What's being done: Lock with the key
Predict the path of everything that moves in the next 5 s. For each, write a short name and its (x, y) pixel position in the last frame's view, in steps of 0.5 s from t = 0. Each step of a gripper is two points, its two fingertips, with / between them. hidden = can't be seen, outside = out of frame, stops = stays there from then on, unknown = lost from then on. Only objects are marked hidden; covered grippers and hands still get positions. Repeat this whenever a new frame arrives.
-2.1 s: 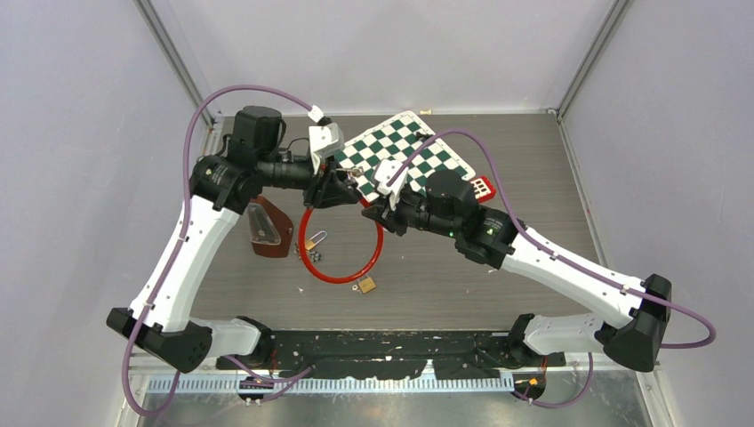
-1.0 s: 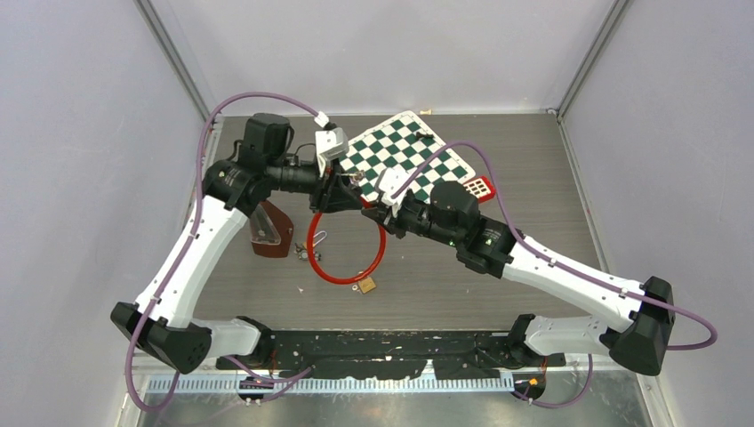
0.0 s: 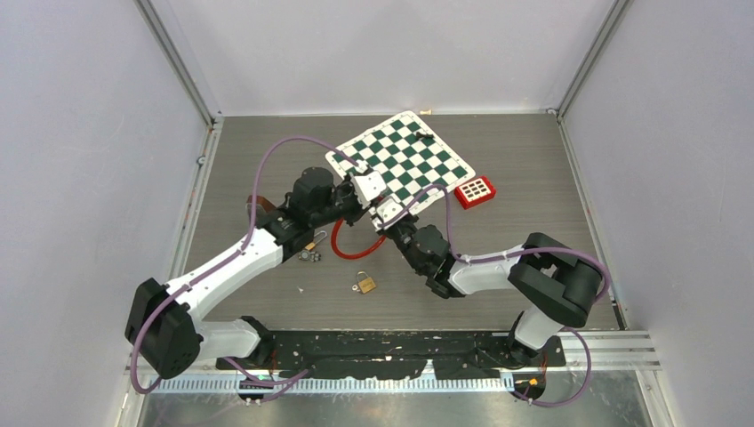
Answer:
red cable lock: (359, 232) (360, 238) (358, 240) (362, 240) (364, 243) stops
robot's left gripper: (373, 193)/(377, 200) (379, 204)/(383, 211) (371, 206)/(374, 213) (377, 213)/(380, 221) (381, 222)/(382, 230) (381, 225)/(382, 233) (378, 228)/(380, 236) (381, 233)/(382, 241) stops
robot's right gripper: (380, 197)/(383, 195) (388, 208)/(394, 204) (395, 213)/(415, 201) (406, 198)/(418, 189) (389, 225)/(393, 217) (385, 220)/(387, 216) (383, 220)/(383, 219) (385, 226)/(385, 225) (384, 234)/(385, 222) (409, 227)/(419, 209) (388, 237)/(394, 221)

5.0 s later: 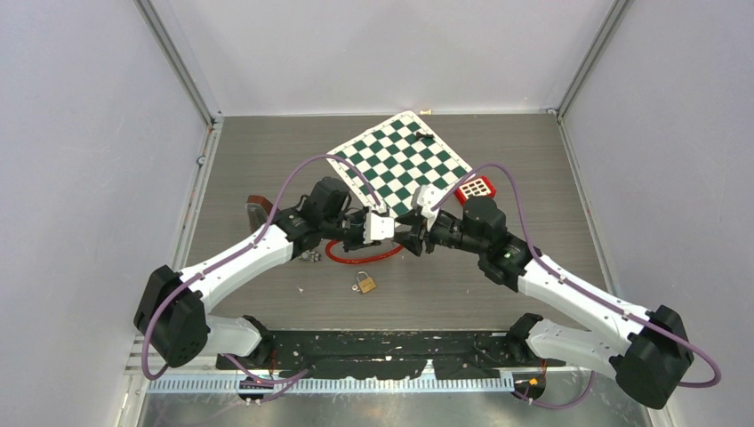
red cable lock: (365, 247) (365, 247) (365, 247) (365, 247) (369, 247) (368, 247) (366, 247) (375, 247) (459, 251) (480, 266) (470, 277)
small silver keys: hidden hidden hidden hidden hidden (406, 228) (404, 221) (442, 201) hidden hidden (477, 272)
robot's left gripper: (381, 234)/(381, 243) (380, 235)/(380, 244) (379, 236)/(379, 244) (379, 235)/(379, 243) (385, 237)/(384, 245) (387, 238)/(386, 246) (378, 238)/(377, 246) (392, 232)/(392, 240) (458, 225)/(459, 230) (482, 235)/(484, 236) (445, 246)/(464, 250)
robot's right gripper: (389, 235)/(395, 220) (383, 237)/(384, 229) (383, 229)/(383, 229) (384, 230)/(384, 230) (391, 231)/(391, 231) (400, 231)/(400, 231) (409, 218)/(409, 217) (455, 183)/(455, 183) (505, 169)/(505, 170) (508, 209)/(509, 209) (485, 256)/(485, 256)

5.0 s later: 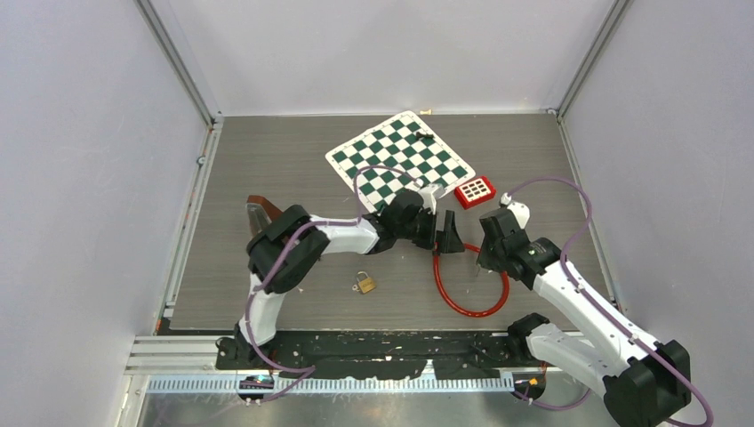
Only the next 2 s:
robot's left gripper: (441, 241)/(464, 247) (408, 214)/(437, 226) (354, 204)/(389, 218) (257, 212)/(297, 223) (218, 236)/(253, 246)
robot's right gripper: (484, 258)/(484, 258) (472, 267)/(476, 268) (468, 235)/(501, 245) (557, 178)/(595, 201) (606, 188)/(647, 212)

